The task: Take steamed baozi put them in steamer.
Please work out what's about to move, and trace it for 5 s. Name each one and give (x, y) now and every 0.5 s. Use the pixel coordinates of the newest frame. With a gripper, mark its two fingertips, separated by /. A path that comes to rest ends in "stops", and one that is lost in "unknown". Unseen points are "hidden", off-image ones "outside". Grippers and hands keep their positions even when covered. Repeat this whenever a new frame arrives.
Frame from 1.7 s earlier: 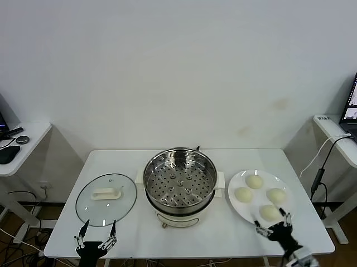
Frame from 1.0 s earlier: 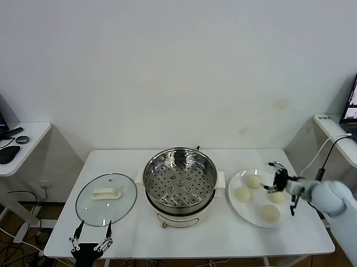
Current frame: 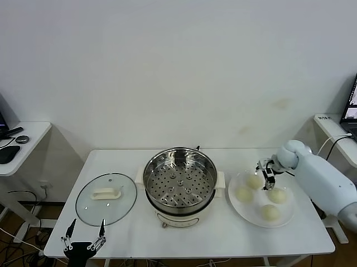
white baozi: (254, 181) (254, 176) (254, 171) (253, 166) (218, 148) (185, 156) (178, 164) stops
left gripper: (76, 218)/(104, 219) (76, 217)/(104, 218) (75, 217)/(104, 217) (75, 216)/(104, 217) (74, 214)/(103, 215) (70, 214)/(99, 215) (67, 214)/(97, 215) (65, 213)/(95, 214) (66, 210)/(96, 211) (66, 209)/(95, 210) (63, 211)/(93, 211)
right gripper: (254, 172)/(262, 189) (253, 168)/(260, 183) (252, 164)/(258, 177) (250, 160)/(256, 171) (213, 142)/(222, 153) (179, 150)/(193, 157) (170, 161)/(186, 165) (166, 158)/(187, 165) (197, 147)/(216, 163) (222, 151)/(237, 171) (231, 166)/(243, 185)

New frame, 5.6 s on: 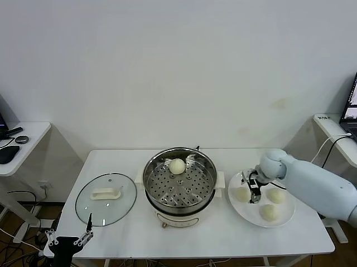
white baozi: (244, 195) (243, 194) (244, 178) (213, 165) (185, 161) (172, 171) (160, 180) (157, 182) stops
left gripper: (60, 213)/(91, 212) (61, 212)/(91, 212) (63, 208)/(93, 208) (63, 204)/(94, 205) (62, 202)/(92, 203) (58, 202)/(89, 202) (54, 202)/(85, 201) (59, 201)/(90, 201) (63, 202)/(93, 202) (60, 204)/(91, 204) (56, 207)/(88, 206)
right gripper: (240, 184)/(249, 202) (240, 187)/(246, 199) (243, 172)/(247, 183) (213, 158)/(218, 169) (184, 154)/(191, 166) (169, 162)/(179, 176) (154, 170)/(168, 185) (196, 158)/(209, 179) (249, 170)/(263, 192) (266, 186)/(280, 208) (269, 198)/(281, 220)

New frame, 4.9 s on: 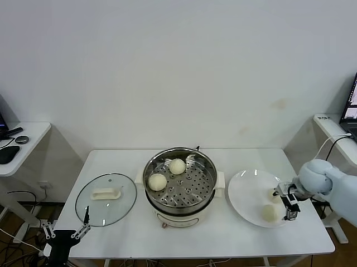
white baozi: (270, 212) (270, 212) (269, 207) (254, 182) (228, 159) (209, 172) (191, 186) (180, 195) stops
left gripper: (56, 206)/(88, 206) (55, 207)/(87, 206) (55, 207)/(87, 205) (54, 204)/(86, 203) (51, 203)/(84, 202) (49, 204)/(82, 202) (46, 205)/(80, 203) (47, 204)/(81, 203) (53, 202)/(85, 201) (60, 199)/(90, 200) (59, 199)/(90, 200)
right gripper: (270, 197)/(282, 220) (268, 202)/(276, 220) (265, 200)/(271, 214) (252, 175)/(257, 188) (225, 151)/(233, 163) (203, 165)/(219, 174) (182, 179)/(204, 186) (185, 185)/(210, 192) (226, 179)/(245, 192) (267, 173)/(280, 192) (275, 177)/(284, 195)

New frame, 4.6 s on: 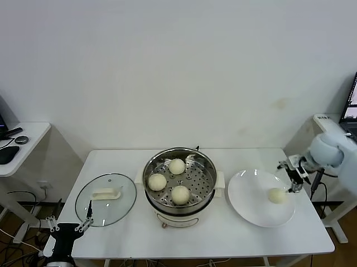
white baozi: (276, 195) (276, 195) (276, 194) (259, 188) (231, 178) (203, 168) (197, 172) (197, 176) stops
left gripper: (61, 199)/(91, 200) (59, 199)/(89, 200) (57, 200)/(88, 200) (56, 199)/(87, 200) (55, 198)/(86, 198) (54, 197)/(85, 197) (53, 196)/(84, 197) (53, 196)/(83, 197) (54, 195)/(84, 196) (55, 195)/(86, 195) (59, 196)/(90, 197)
right gripper: (276, 171)/(287, 192) (275, 178)/(284, 196) (274, 185)/(280, 199) (257, 182)/(262, 194) (230, 171)/(235, 184) (202, 161)/(207, 173) (195, 165)/(201, 178) (194, 167)/(201, 181) (196, 159)/(203, 177) (201, 150)/(205, 173) (216, 157)/(224, 165)

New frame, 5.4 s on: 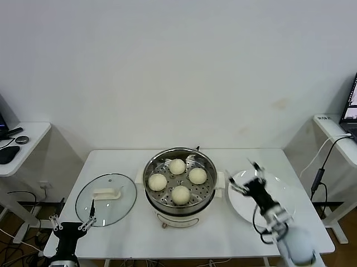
glass lid with cream handle: (106, 200) (106, 200) (106, 200) (106, 200) (106, 199) (98, 195) (109, 187) (136, 179) (159, 173) (167, 174) (175, 175)
left gripper: (64, 197)/(93, 199) (80, 197)/(98, 206) (97, 188)/(104, 201) (102, 179)/(105, 194) (104, 176)/(105, 188) (97, 174)/(98, 179) (107, 166)/(108, 170) (133, 156)/(134, 160) (156, 148)/(157, 153) (164, 149)/(165, 154) (172, 151)/(173, 156)
right gripper: (225, 170)/(248, 159) (266, 195)/(292, 192) (282, 206)/(310, 206) (280, 210)/(308, 211) (275, 213)/(302, 213) (268, 214)/(295, 213) (259, 215)/(285, 212) (250, 214)/(274, 211) (242, 214)/(265, 210) (240, 215)/(263, 211) (238, 216)/(261, 211)

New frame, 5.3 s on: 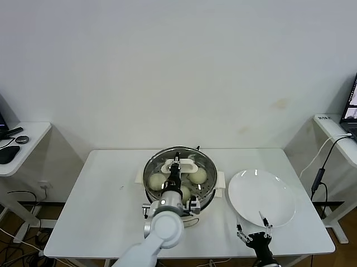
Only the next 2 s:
left gripper: (177, 152)/(178, 157) (178, 154)/(179, 159) (178, 152)/(178, 160) (170, 152)/(177, 170) (132, 179)/(156, 192)

